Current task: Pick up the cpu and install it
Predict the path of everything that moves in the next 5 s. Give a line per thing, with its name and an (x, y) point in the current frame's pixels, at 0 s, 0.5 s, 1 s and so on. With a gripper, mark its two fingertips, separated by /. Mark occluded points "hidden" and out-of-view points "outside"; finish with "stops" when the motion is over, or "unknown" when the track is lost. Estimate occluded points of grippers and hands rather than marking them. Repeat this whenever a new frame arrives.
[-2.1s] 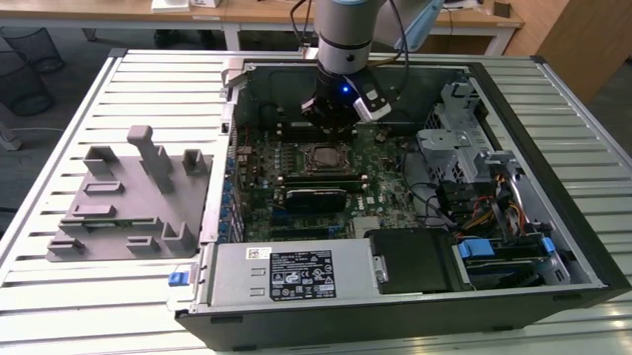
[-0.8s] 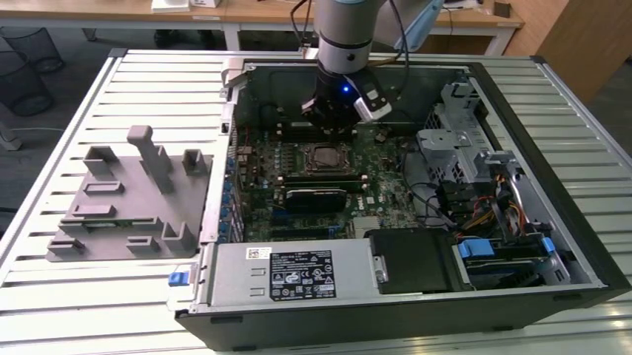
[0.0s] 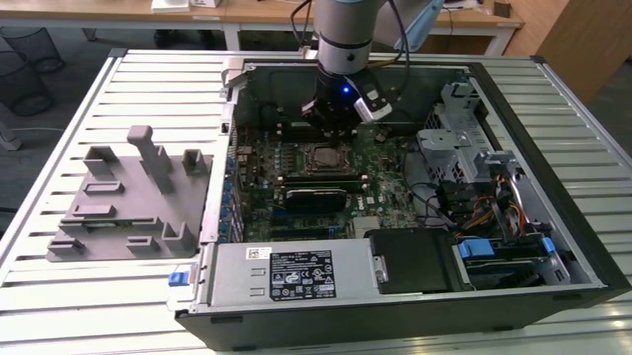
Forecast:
gripper: (331, 147)/(331, 147) (331, 148)/(331, 148) (332, 146)/(331, 146) (332, 147)/(331, 147) (332, 150)/(331, 150) (332, 150)/(331, 150) (332, 148)/(332, 148) (332, 144)/(332, 144) (331, 139)/(331, 139) (328, 136)/(328, 136) (327, 135)/(327, 135)

